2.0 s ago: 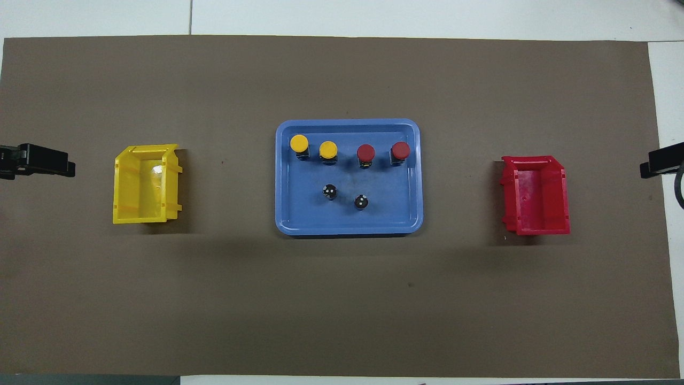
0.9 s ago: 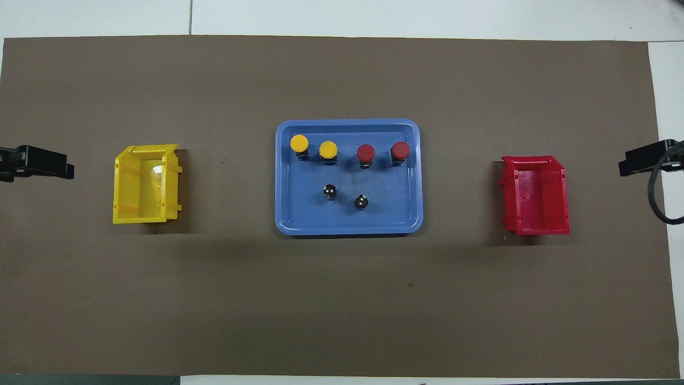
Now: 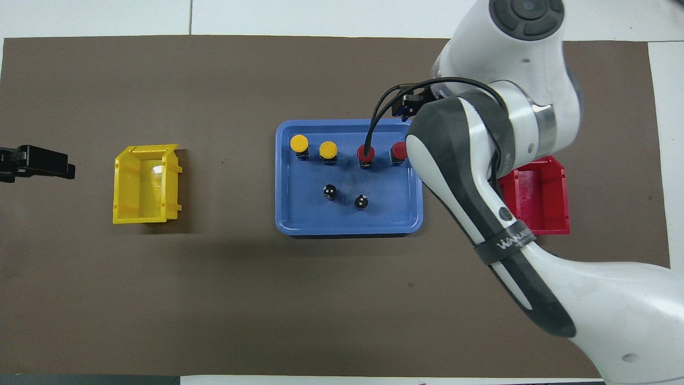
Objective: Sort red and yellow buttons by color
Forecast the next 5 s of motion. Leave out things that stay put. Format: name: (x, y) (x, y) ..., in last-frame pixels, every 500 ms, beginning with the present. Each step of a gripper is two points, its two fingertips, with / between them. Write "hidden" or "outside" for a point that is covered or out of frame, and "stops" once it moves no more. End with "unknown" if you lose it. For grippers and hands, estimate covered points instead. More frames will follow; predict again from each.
yellow button: (299, 145) (299, 145) (299, 145) (299, 145) (299, 145) (299, 145) (299, 145) (299, 145) (283, 140) (182, 163) (140, 184)
red button: (400, 153) hidden hidden hidden hidden hidden (541, 159) (542, 184) (537, 205) stops
robot's left gripper: (67, 171)/(10, 175) (99, 167)/(45, 171) (181, 163)/(130, 169) (252, 155)/(207, 164) (296, 141)/(255, 151) (313, 141)/(275, 151) (312, 138)/(283, 147) (306, 141)/(290, 146) (295, 129)/(277, 136) (179, 153)/(160, 158) (146, 176)/(128, 181)
robot's right gripper: (456, 115)/(409, 116) (413, 131)/(374, 135) (421, 153)/(384, 156) (420, 152)/(392, 154) (415, 151)/(390, 153) (414, 147)/(398, 148) (520, 142)/(503, 145) (560, 188)/(543, 189) (549, 204)/(533, 206) (548, 206)/(532, 208) (554, 205)/(527, 208)

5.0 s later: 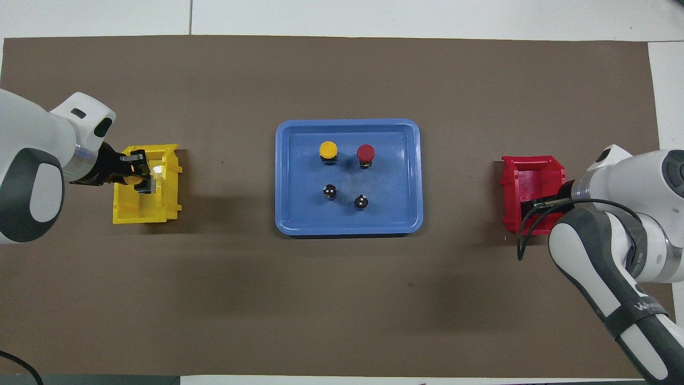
yellow button: (140, 183) (140, 197) stops
robot's left gripper: (144, 174)/(126, 179) (144, 189)/(127, 194) (152, 197)/(135, 201) (151, 195)/(134, 199) (150, 193)/(128, 200) (147, 185)/(122, 192) (158, 157)/(116, 169) (258, 156)/(215, 166) (312, 141)/(272, 151) (347, 151)/(311, 161) (339, 152)/(314, 159)
robot's right gripper: (553, 205)/(528, 208) (568, 183)/(539, 188) (505, 134)/(466, 136) (408, 133)/(371, 132) (388, 139)/(353, 138) (387, 150)/(354, 150) (382, 153)/(356, 153) (372, 155)/(358, 155) (447, 131)/(432, 132) (548, 158)/(533, 159) (549, 170)/(535, 171)

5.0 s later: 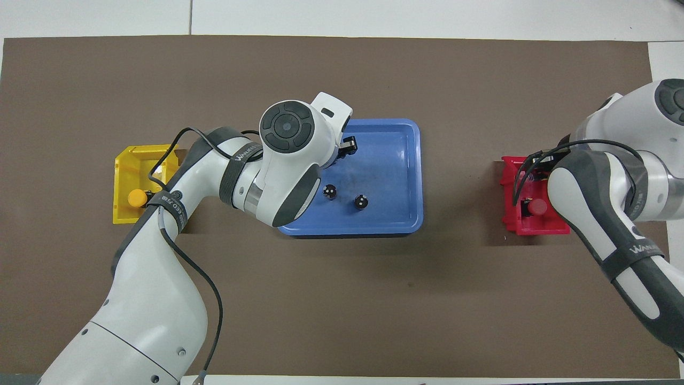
yellow button: hidden hidden (328, 152) (294, 143) (197, 118) (135, 159) (141, 168) (145, 170) stops
robot's left gripper: (339, 152)/(315, 159) (340, 147)/(315, 155) (337, 144)/(319, 149) (328, 137)/(312, 142) (203, 106)/(184, 112) (135, 151)/(118, 154) (144, 161)/(127, 163) (148, 163)/(131, 166) (150, 164)/(134, 166) (156, 161)/(122, 166) (121, 148)/(81, 154)
robot's right gripper: (550, 169)/(536, 170) (541, 176)/(528, 177) (545, 176)/(521, 178) (556, 169)/(527, 172) (595, 155)/(551, 160) (649, 162)/(591, 167) (668, 168)/(608, 171) (676, 151)/(616, 154) (671, 155)/(610, 159) stops

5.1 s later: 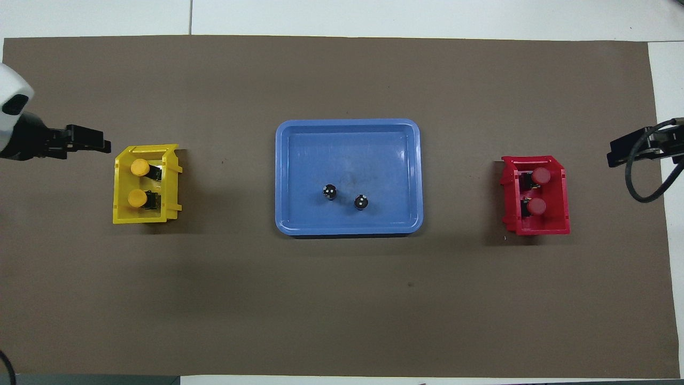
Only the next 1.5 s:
robot's left gripper: (104, 146)/(62, 153) (55, 170)/(3, 173) (88, 176)/(29, 176) (67, 187)/(8, 191)

